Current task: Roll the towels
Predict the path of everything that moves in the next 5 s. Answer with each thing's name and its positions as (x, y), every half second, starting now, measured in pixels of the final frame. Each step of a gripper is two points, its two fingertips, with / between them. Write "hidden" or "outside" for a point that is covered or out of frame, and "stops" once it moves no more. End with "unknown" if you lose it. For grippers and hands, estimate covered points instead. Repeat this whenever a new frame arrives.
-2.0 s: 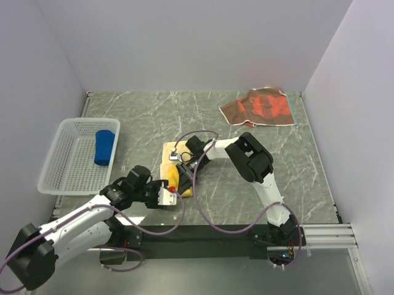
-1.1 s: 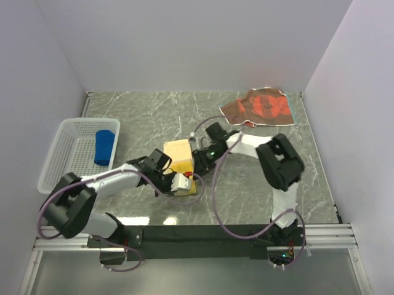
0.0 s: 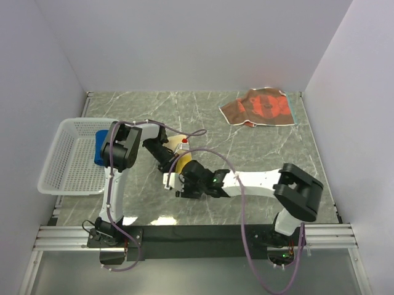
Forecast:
yellow and cream towel: (179, 161) (177, 160) (174, 173) stops
robot's left gripper: (175, 184)/(175, 184) (172, 184)/(172, 184) (160, 162)/(162, 165) (150, 173)/(153, 182) (167, 189)/(166, 202) (171, 196)/(171, 196) (172, 195)/(172, 195) (172, 192)/(172, 192) stops
robot's right gripper: (186, 193)/(187, 185) (179, 184)/(179, 184) (179, 197)/(179, 197) (177, 197)/(177, 197) (177, 194)/(177, 194) (178, 191)/(178, 191) (206, 151)/(208, 150) (231, 132)/(242, 124) (215, 165)/(225, 149) (180, 193)/(182, 172) (180, 196)/(179, 186)

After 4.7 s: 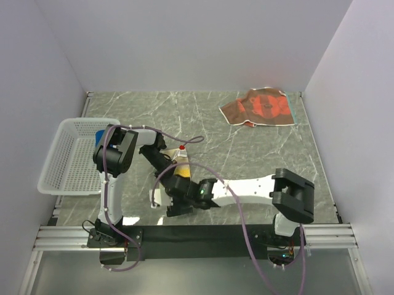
robot's left gripper: (172, 191)/(172, 191) (172, 191)/(172, 191) (166, 177)/(168, 179) (133, 139)/(140, 147) (150, 174)/(153, 195) (170, 186)/(169, 200) (171, 191)/(170, 194) (168, 186)/(168, 188) (167, 183)/(168, 183) (166, 183)/(167, 183) (161, 174)/(163, 175)
robot's right gripper: (181, 204)/(179, 184) (178, 191)/(178, 190) (178, 192)/(178, 192) (176, 195)/(176, 194) (177, 194)/(177, 194) (178, 194)/(178, 194) (178, 193)/(179, 193) (199, 151)/(202, 150) (198, 174)/(200, 168) (174, 186)/(174, 177) (173, 183)/(173, 183)

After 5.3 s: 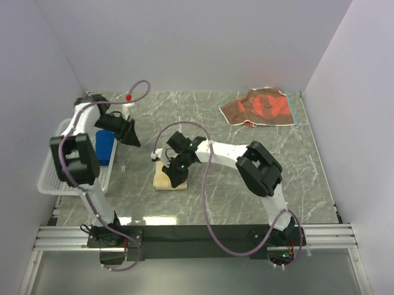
yellow and cream towel: (171, 176) (172, 179) (173, 181) (176, 179) (174, 178) (174, 175) (174, 175) (174, 175) (174, 183) (175, 190) (176, 190)
robot's left gripper: (138, 141)/(142, 145) (154, 175)/(155, 191) (172, 186)/(171, 197) (174, 189)/(174, 189) (172, 181)/(172, 182) (173, 176)/(173, 176) (173, 176)/(173, 176) (173, 175)/(173, 176) (149, 142)/(152, 146) (158, 176)/(159, 191) (175, 185)/(172, 201)
robot's right gripper: (174, 187)/(174, 186) (176, 190)/(176, 190) (177, 190)/(178, 191) (188, 176)/(192, 176) (220, 150)/(224, 147) (209, 174)/(213, 167) (180, 181)/(180, 170) (179, 177)/(179, 177) (178, 186)/(178, 185) (180, 192)/(180, 192) (180, 190)/(181, 191)

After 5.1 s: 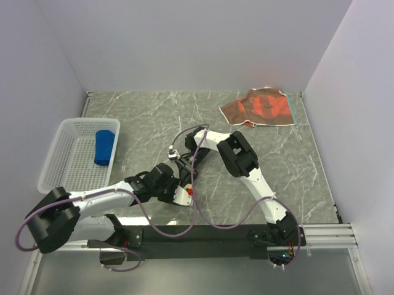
yellow and cream towel: (176, 190) (178, 186) (180, 183) (179, 183) (177, 184) (177, 185) (155, 160) (114, 125) (80, 140) (86, 146) (89, 147)
robot's left gripper: (177, 185)/(175, 195) (179, 184)/(178, 189) (179, 182)/(179, 186) (179, 180)/(179, 187) (172, 181)/(173, 195) (175, 182)/(176, 191) (168, 178)/(169, 183) (110, 123)/(115, 124) (79, 141)/(84, 140) (87, 147)/(92, 146) (92, 146)/(100, 145)
robot's right gripper: (181, 190)/(181, 190) (198, 169)/(201, 169) (203, 171)/(206, 172) (191, 180)/(194, 181) (190, 182)/(190, 182) (189, 182)/(189, 182) (208, 159)/(214, 164) (233, 148)/(242, 148) (236, 144)/(246, 145) stops

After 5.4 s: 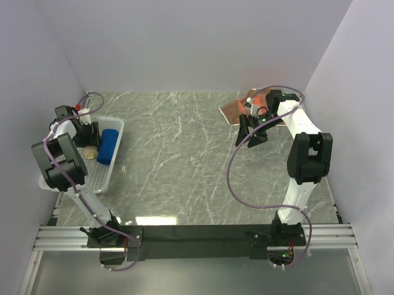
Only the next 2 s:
robot's left gripper: (90, 146)/(102, 145) (84, 142)/(102, 140) (73, 116)/(94, 116) (135, 105)/(154, 115) (142, 148)/(159, 156)
robot's right gripper: (236, 145)/(247, 147) (236, 145)/(248, 147) (241, 130)/(255, 128) (252, 124)/(269, 117) (245, 166)/(259, 162)

